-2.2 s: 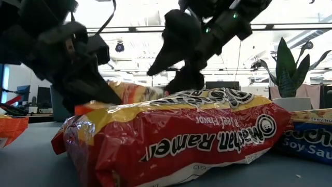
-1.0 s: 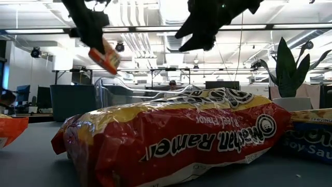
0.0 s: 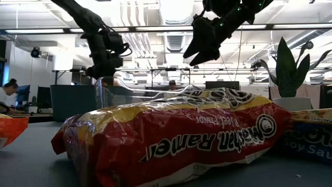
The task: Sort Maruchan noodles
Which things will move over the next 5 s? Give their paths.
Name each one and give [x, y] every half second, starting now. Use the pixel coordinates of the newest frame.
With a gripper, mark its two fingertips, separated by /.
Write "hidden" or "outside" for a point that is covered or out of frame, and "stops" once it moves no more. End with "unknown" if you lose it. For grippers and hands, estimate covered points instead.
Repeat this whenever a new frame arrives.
robot's left gripper: [108, 91]/[110, 90] [109, 95]/[112, 94] [108, 95]/[113, 94] [98, 84]/[103, 84] [103, 92]/[107, 93] [102, 100]/[105, 100] [105, 99]/[108, 100] [115, 74]/[116, 73] [111, 45]/[111, 42] [98, 71]/[101, 68] [115, 52]/[116, 50]
robot's right gripper: [183, 57]/[189, 64] [183, 57]/[190, 65] [184, 57]/[190, 65] [189, 57]/[196, 67] [190, 39]/[196, 56] [189, 40]/[195, 55] [188, 39]/[194, 54] [185, 39]/[190, 52] [180, 38]/[186, 45] [187, 36]/[196, 45] [182, 42]/[190, 51]

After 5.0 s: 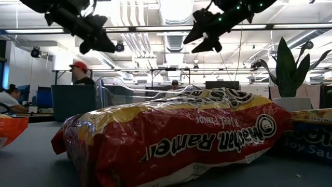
blue ramen packet: hidden hidden hidden hidden [281, 109] [242, 80] [177, 47] [138, 58] [122, 82] [118, 92] [115, 100]
robot's left gripper: [115, 52]/[116, 50] [127, 24]/[127, 20] [127, 5]/[127, 0] [132, 6]/[132, 2] [136, 5]/[136, 0] [139, 9]/[139, 5] [137, 2]/outside outside outside outside outside
robot's right gripper: [182, 42]/[190, 51] [206, 36]/[214, 57] [272, 90]/[285, 92] [277, 117]/[289, 112] [273, 117]/[276, 115] [227, 78]/[227, 78] [167, 16]/[167, 16] [133, 46]/[133, 47] [115, 68]/[116, 68] [114, 77]/[114, 78] [110, 73]/[116, 83]

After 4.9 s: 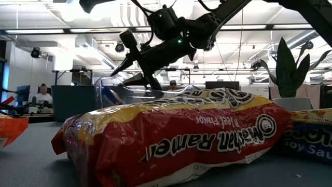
red ramen packet: hidden hidden hidden hidden hidden hidden hidden hidden [53, 54] [92, 32] [95, 33]
robot's left gripper: outside [119, 9]/[120, 5] [118, 14]/[118, 7] [16, 38]/[13, 33] outside outside outside outside [74, 6]/[74, 6] outside outside
robot's right gripper: [112, 75]/[117, 83] [118, 55]/[125, 65] [158, 29]/[160, 40] [185, 12]/[184, 23] [188, 6]/[185, 18] [188, 6]/[185, 18] [188, 7]/[185, 18] [188, 7]/[186, 19] [190, 4]/[187, 15] outside/[177, 17] outside/[134, 13]

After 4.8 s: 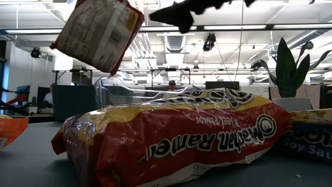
red ramen packet: [99, 33] [90, 33] [92, 34] [97, 36] [145, 49] [192, 60] [216, 67] [217, 78] [216, 84] [215, 91] [215, 95]
robot's left gripper: outside outside outside outside outside outside/[118, 0] [113, 10]/[116, 12] [162, 29]/[162, 29] [145, 6]/[145, 6] outside outside
robot's right gripper: outside/[149, 16] outside/[118, 14] [112, 5]/[113, 11] [114, 10]/[114, 10] [149, 28]/[149, 28] [207, 38]/[207, 38] [213, 55]/[213, 55] [214, 60]/[214, 60] [218, 66]/[218, 66] [212, 75]/[212, 75] [213, 85]/[213, 85]

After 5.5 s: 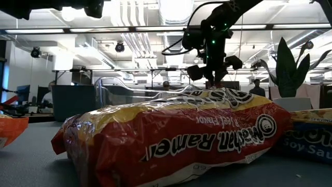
robot's left gripper: outside outside outside outside outside [128, 12]/[128, 12] [141, 3]/[141, 3] [60, 40]/[60, 40] [17, 45]/outside [35, 92]/outside [22, 134]/outside
robot's right gripper: [211, 85]/[214, 85] [207, 78]/[214, 77] [223, 89]/[223, 89] [218, 97]/[218, 97] [216, 90]/[216, 90] [209, 57]/[209, 57] [218, 54]/[218, 54] [224, 65]/[224, 65] [211, 55]/[211, 55] [212, 56]/[212, 56] [214, 60]/[214, 60]

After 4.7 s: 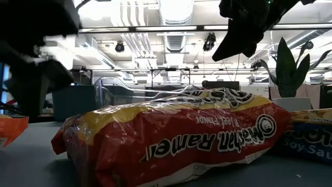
orange ramen packet: [8, 130] [4, 132] [18, 105] [29, 111] [30, 126] [30, 126] [30, 126] [30, 125] [31, 125] [31, 128] [29, 128]
robot's left gripper: [33, 115]/outside [10, 139]/outside [1, 137]/outside [22, 125]/[22, 125] [37, 77]/[37, 77] outside outside outside outside outside outside
robot's right gripper: [213, 59]/[213, 59] [214, 60]/[214, 60] [214, 59]/[214, 59] [214, 59]/[214, 59] [213, 59]/[213, 59] [202, 42]/[202, 42] [138, 54]/[138, 54] [59, 68]/[59, 68] [41, 105]/[41, 105] [46, 119]/[46, 119] [61, 136]/[61, 136]

